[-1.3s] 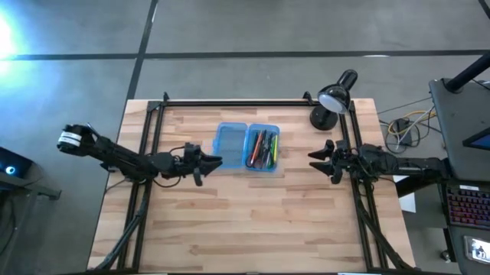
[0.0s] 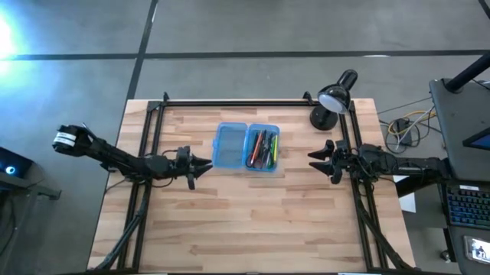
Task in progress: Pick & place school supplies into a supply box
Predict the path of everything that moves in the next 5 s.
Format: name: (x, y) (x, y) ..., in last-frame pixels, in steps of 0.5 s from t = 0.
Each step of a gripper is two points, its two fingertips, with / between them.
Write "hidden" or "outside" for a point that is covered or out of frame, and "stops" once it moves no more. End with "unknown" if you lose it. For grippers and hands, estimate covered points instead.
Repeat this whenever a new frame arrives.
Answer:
robot's left gripper: (213, 162)/(213, 165) (210, 161)/(211, 164) (195, 148)/(195, 152) (190, 146)/(189, 149) (189, 141)/(190, 144) stops

